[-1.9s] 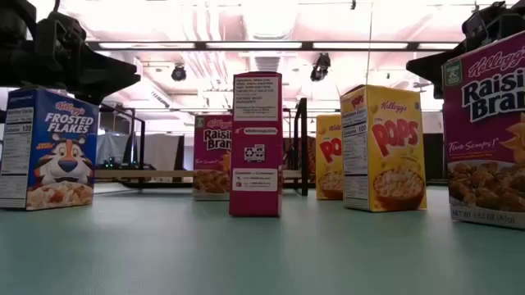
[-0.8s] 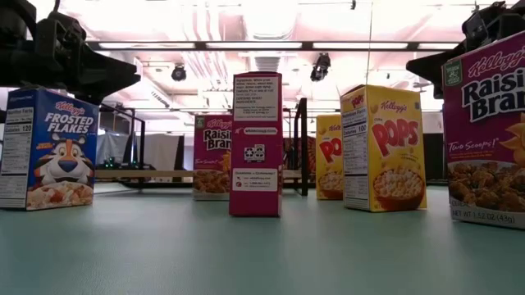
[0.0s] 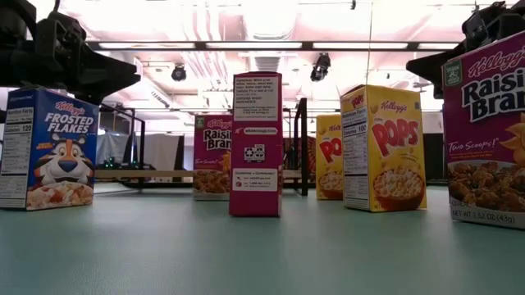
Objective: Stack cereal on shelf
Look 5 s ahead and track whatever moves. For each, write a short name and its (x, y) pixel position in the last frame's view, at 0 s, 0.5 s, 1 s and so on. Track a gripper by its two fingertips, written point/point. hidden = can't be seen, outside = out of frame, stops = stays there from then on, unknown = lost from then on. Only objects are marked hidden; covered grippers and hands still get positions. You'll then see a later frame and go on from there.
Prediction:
purple Raisin Bran cereal box: (220, 157) (220, 157) (220, 157) (220, 157) (220, 157) (220, 157) (220, 157) (220, 157) (220, 157) (223, 129) (225, 98)
robot's left gripper: (140, 80)/(135, 72) (140, 80)/(135, 72) (127, 18)/(120, 2) (132, 9)/outside (194, 11)/outside (206, 80)/(206, 73) (219, 106)/(215, 102) (225, 130)/(221, 128) (224, 132)/(220, 132) (223, 129)/(220, 129) (230, 65)/(225, 64)
robot's right gripper: (404, 83)/(404, 83) (404, 83)/(404, 83) (405, 34)/(405, 34) (391, 3)/(391, 4) outside outside stops

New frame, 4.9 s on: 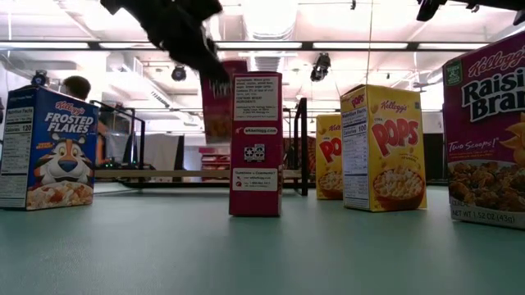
purple Raisin Bran cereal box: (226, 102) (221, 99) (210, 142) (208, 145) stops
robot's left gripper: (229, 77)/(225, 75) (223, 85)/(221, 85) (214, 130)/(213, 131) (211, 130)/(211, 131) (212, 129)/(211, 128) (212, 120)/(211, 120) (204, 107)/(203, 102) (193, 139)/(193, 139) (195, 138)/(195, 138) (215, 131)/(215, 131) (222, 130)/(222, 130)
robot's right gripper: outside outside outside outside stops

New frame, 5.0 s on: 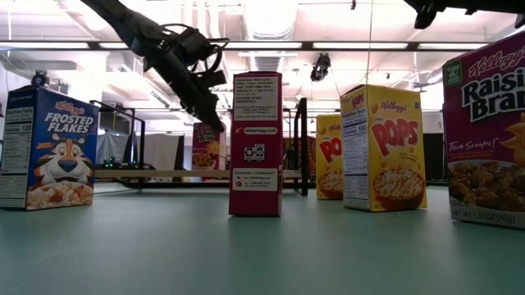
robot's left gripper: (222, 130)/(222, 130) (221, 123)/(221, 123) (217, 84)/(217, 84) (214, 117)/(213, 118) (216, 134)/(216, 133) (220, 132)/(219, 130) (226, 113)/(226, 110) (235, 66)/(228, 56) (205, 51)/(202, 45) (170, 54)/(175, 52) (164, 51)/(170, 50)
robot's right gripper: outside/(368, 0) (367, 1)/(367, 1) (367, 1)/(367, 1) (367, 1)/(367, 1) (367, 1)/(367, 1) (367, 1)/(367, 1) (367, 1)/(367, 1) (366, 5)/(366, 5) (346, 16)/(346, 17) (317, 46)/(318, 46) (325, 76)/(325, 76)

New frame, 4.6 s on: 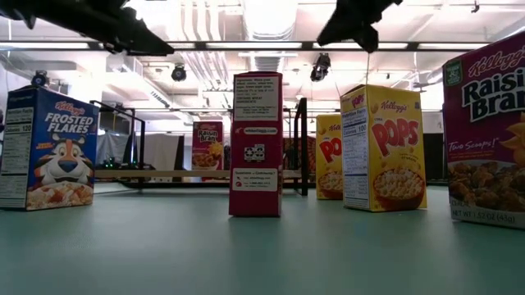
yellow Corn Pops cereal box: (341, 157) (341, 157) (341, 157) (341, 157) (341, 157) (341, 157) (341, 156) (328, 134) (280, 71) (252, 46) (262, 97)
robot's right gripper: (317, 48)/(317, 48) (326, 83)/(326, 83) (334, 106)/(335, 112) (341, 121)/(337, 128) (340, 106)/(339, 114) (336, 122)/(335, 126) (337, 140)/(335, 141) (328, 120)/(327, 122) (263, 37)/(264, 43) (256, 35)/(259, 37) (264, 94)/(266, 94)

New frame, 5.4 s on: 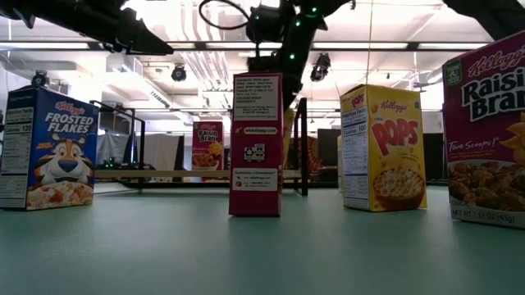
robot's left gripper: (167, 54)/(172, 53) (169, 57)/(175, 56) (173, 59)/(179, 58) (173, 59)/(179, 59) (173, 59)/(179, 59) (173, 59)/(179, 58) (173, 57)/(179, 57) (173, 57)/(179, 57) (173, 60)/(179, 59) (177, 68)/(181, 59) (194, 74)/(197, 62)
robot's right gripper: (270, 126)/(272, 125) (266, 127)/(267, 126) (270, 130)/(271, 129) (271, 131)/(272, 130) (272, 131)/(273, 130) (272, 132)/(273, 131) (272, 132)/(273, 130) (266, 127)/(268, 123) (265, 92)/(269, 90) (271, 78)/(274, 81) (276, 66)/(277, 69)

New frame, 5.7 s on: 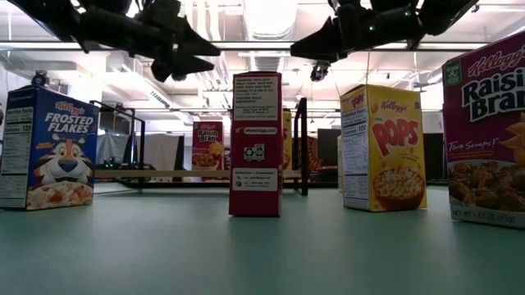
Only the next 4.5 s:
robot's left gripper: (214, 66)/(219, 54) (241, 65)/(248, 58) (259, 88)/(268, 83) (265, 85)/(272, 81) (276, 106)/(281, 105) (272, 120)/(276, 120) (273, 122)/(276, 123) (271, 120)/(274, 122) stops
robot's right gripper: (290, 48)/(289, 52) (298, 46)/(296, 51) (323, 31)/(317, 36) (334, 31)/(328, 38) stops

